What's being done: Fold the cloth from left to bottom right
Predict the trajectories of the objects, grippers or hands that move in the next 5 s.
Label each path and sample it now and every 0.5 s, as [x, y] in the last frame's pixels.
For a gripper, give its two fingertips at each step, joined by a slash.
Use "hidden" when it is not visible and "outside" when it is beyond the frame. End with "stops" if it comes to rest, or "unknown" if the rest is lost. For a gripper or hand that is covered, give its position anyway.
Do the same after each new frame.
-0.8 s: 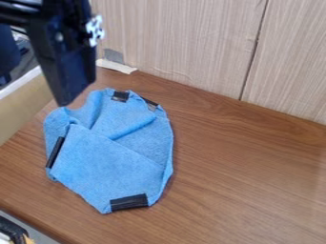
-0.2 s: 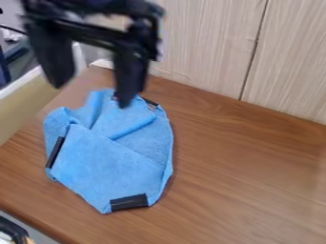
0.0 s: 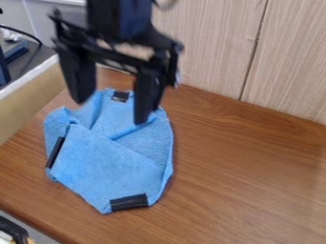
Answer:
blue cloth: [111, 149] [111, 149] [111, 149] [111, 149] [112, 150] [112, 151] [106, 140] [102, 131] [99, 129] stops
black robot gripper: [79, 102]/[139, 123] [96, 152]/[144, 173] [105, 186]/[144, 205] [117, 200]/[150, 222] [124, 208]/[141, 218] [131, 210]/[143, 216] [138, 168]/[147, 171] [131, 111]/[139, 112] [113, 98]/[121, 99] [103, 103]/[114, 104] [97, 102]/[118, 106]

